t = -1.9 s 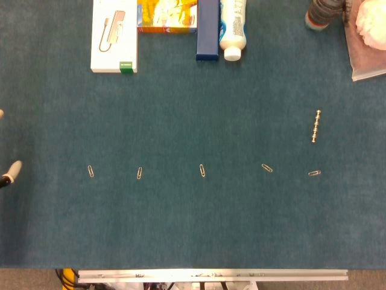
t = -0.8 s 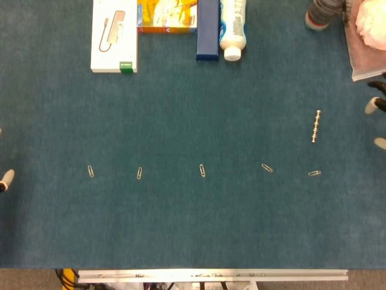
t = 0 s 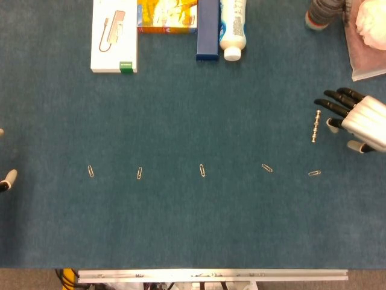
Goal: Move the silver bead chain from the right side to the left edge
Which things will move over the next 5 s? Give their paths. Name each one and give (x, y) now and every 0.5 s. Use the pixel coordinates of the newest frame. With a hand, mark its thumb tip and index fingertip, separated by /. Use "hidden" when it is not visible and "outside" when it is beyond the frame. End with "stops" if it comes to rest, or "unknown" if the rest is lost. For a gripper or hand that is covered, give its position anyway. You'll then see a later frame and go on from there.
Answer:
right robot hand: (349, 144)/(335, 131) (343, 137)/(332, 130) (336, 135)/(323, 128) (328, 137)/(314, 130) (323, 141)/(308, 134) (322, 140)/(306, 133) (320, 141)/(305, 133) (318, 141)/(308, 135) (317, 140)/(310, 135) (316, 140)/(311, 135) (317, 137)/(312, 132)

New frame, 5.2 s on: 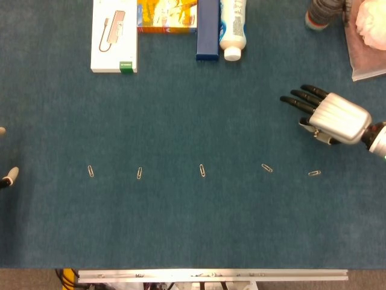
silver bead chain: (317, 121) (318, 130) (318, 156) (322, 176) (318, 177) (302, 172) (279, 169) (273, 173) (252, 148) (219, 122) (185, 113)
metal paper clip: (314, 173) (314, 173) (314, 173) (314, 173) (311, 170) (296, 164) (271, 162) (269, 164) (248, 137) (215, 111) (181, 103)
metal paper clip: (267, 168) (267, 168) (267, 168) (267, 168) (267, 168) (267, 168) (267, 168) (266, 167) (245, 141) (211, 116) (178, 107)
left robot hand: (16, 169)/(4, 130) (19, 169)/(7, 130) (18, 170)/(5, 130) (16, 171)/(3, 131) (14, 172)/(2, 132) (10, 174)/(0, 134) (5, 176)/(0, 136) (2, 177)/(0, 137) (2, 177)/(0, 137) (1, 177)/(0, 137) outside
right robot hand: (317, 135)/(313, 130) (321, 143)/(317, 138) (320, 170)/(317, 165) (325, 190)/(322, 184) (322, 191)/(320, 186) (306, 185)/(304, 179) (283, 182)/(281, 176) (278, 187)/(276, 181) (257, 162)/(255, 156) (223, 136)/(221, 131) (190, 127)/(187, 121)

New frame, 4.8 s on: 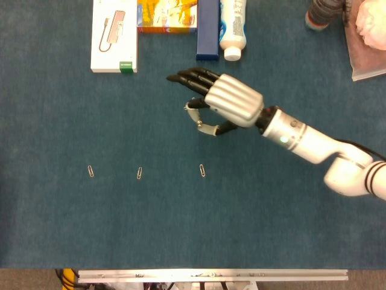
silver bead chain: (196, 113) (169, 114) (160, 134) stops
metal paper clip: (192, 102) (165, 104) (161, 118) (161, 118) (161, 118) (161, 118) (161, 118) (161, 118) (161, 118) (162, 118) (169, 120)
metal paper clip: (189, 106) (162, 107) (163, 119) (163, 119) (163, 119) (163, 119) (163, 119) (163, 119) (163, 119) (163, 119) (171, 122)
left robot hand: outside outside outside (17, 166)/(5, 125) (71, 159)/(65, 111) (116, 149)/(116, 91) (141, 142)/(145, 81) (157, 144)/(163, 85) (165, 146)/(173, 89) (165, 147)/(174, 91) (156, 145)/(164, 90)
right robot hand: (200, 127)/(198, 121) (174, 127)/(171, 121) (184, 128)/(144, 82) (239, 109)/(206, 57) (327, 106)/(310, 45) (370, 109)/(369, 42) (380, 110)/(385, 43) (381, 112)/(385, 44) (381, 113)/(385, 46) (381, 114)/(385, 47) (376, 115)/(382, 47)

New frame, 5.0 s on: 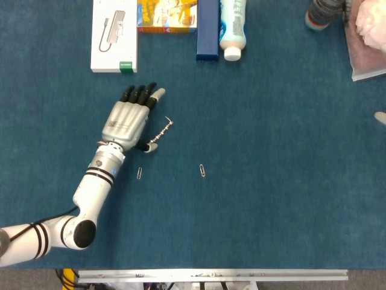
metal paper clip: (169, 120) (169, 120) (169, 120) (169, 120) (171, 124) (173, 127) stops
metal paper clip: (171, 122) (171, 122) (171, 123) (171, 123) (171, 127) (172, 130) stops
left robot hand: (156, 145)/(164, 90) (155, 143)/(163, 87) (155, 142)/(162, 85) (154, 140)/(160, 85) (149, 136)/(153, 79) (149, 137)/(152, 85) (150, 143)/(152, 115) (151, 136)/(151, 120) (152, 136)/(152, 122) (154, 135)/(153, 124) (154, 134)/(152, 126)
right robot hand: (376, 115)/(382, 47) (373, 116)/(378, 48) (372, 116)/(376, 48) stops

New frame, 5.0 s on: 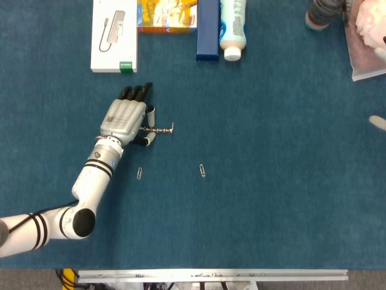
silver bead chain: (156, 130) (156, 130) (156, 129) (156, 132) (157, 139) (147, 150) (124, 167) (97, 172) (84, 177) (78, 179) (55, 159)
metal paper clip: (173, 127) (172, 126) (169, 119) (168, 121) (168, 126) (158, 137) (135, 153) (106, 156) (93, 163) (86, 165) (72, 163)
metal paper clip: (172, 130) (172, 129) (170, 123) (171, 125) (171, 131) (161, 141) (138, 157) (110, 160) (97, 165) (90, 167) (70, 167)
metal paper clip: hidden hidden hidden hidden hidden hidden hidden (90, 171) (90, 171) (88, 168) (68, 166)
left robot hand: (154, 134)/(152, 126) (153, 134)/(151, 127) (155, 134)/(150, 128) (155, 138)/(151, 132) (156, 145)/(152, 138) (147, 156)/(142, 150) (125, 173)/(119, 167) (99, 178)/(92, 172) (86, 183)/(79, 179) (80, 185)/(72, 181) (55, 157)/(52, 145)
right robot hand: (370, 118)/(375, 51) (370, 119)/(376, 51) (370, 119)/(376, 51) (369, 119)/(374, 51) (369, 119)/(374, 52) (369, 121)/(374, 53) (366, 124)/(370, 56) (362, 126)/(367, 58) (360, 127)/(363, 59) (358, 127)/(360, 60) (356, 128)/(358, 61)

